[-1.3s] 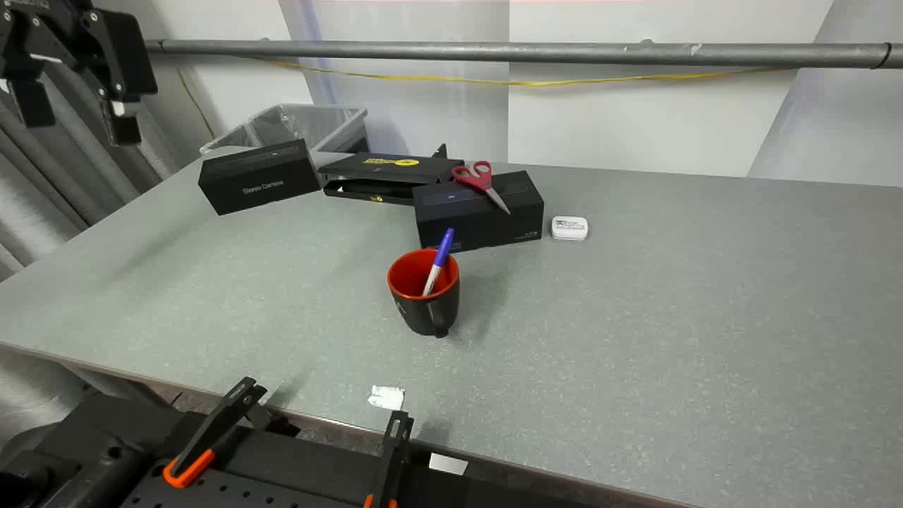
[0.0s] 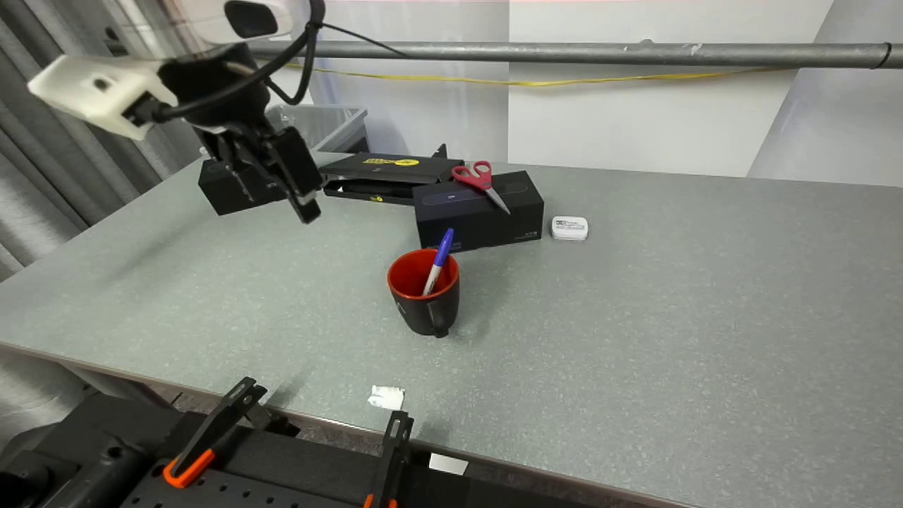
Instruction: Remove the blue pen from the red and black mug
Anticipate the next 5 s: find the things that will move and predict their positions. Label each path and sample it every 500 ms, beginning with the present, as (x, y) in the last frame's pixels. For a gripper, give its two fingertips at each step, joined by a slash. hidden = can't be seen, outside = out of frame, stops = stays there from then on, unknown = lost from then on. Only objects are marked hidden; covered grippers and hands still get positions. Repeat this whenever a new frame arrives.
blue-capped marker pen: (435, 271) (435, 271) (435, 271) (435, 271) (435, 271) (435, 271) (433, 271) (424, 260) (419, 196) (357, 159) (332, 203)
black two-finger robot gripper: (262, 200)/(309, 219) (308, 204)/(352, 223) (353, 207)/(396, 226) (397, 212)/(438, 232) (417, 237)/(450, 256) (434, 245)/(466, 261) (451, 248)/(466, 256) (450, 233)/(458, 239) (446, 157)/(454, 161) (381, 125)/(390, 129) (356, 174)/(365, 179)

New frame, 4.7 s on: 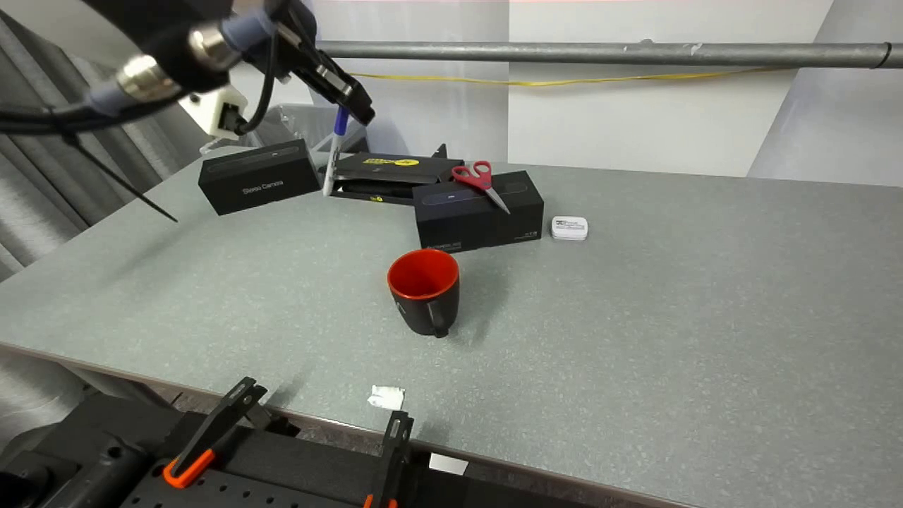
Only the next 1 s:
blue-capped marker pen: (336, 147) (330, 231) (334, 247)
black two-finger robot gripper: (360, 114)/(368, 119) (354, 204)/(363, 210) (360, 220)/(369, 223)

